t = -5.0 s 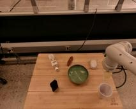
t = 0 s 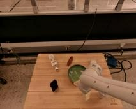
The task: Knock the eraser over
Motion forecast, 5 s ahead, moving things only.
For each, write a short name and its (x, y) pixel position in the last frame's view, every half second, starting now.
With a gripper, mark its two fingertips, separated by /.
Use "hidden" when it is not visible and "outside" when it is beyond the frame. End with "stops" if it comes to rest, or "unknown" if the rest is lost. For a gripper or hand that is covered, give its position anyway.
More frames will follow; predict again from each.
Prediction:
robot's right gripper: (86, 97)/(75, 82) (82, 98)/(70, 84) (78, 98)/(66, 85) (75, 99)/(63, 86) (71, 98)/(59, 87) (68, 98)/(55, 87) (64, 98)/(51, 88) (62, 99)/(47, 90) (60, 101)/(45, 94) (58, 102)/(42, 97) (56, 96)/(50, 94)

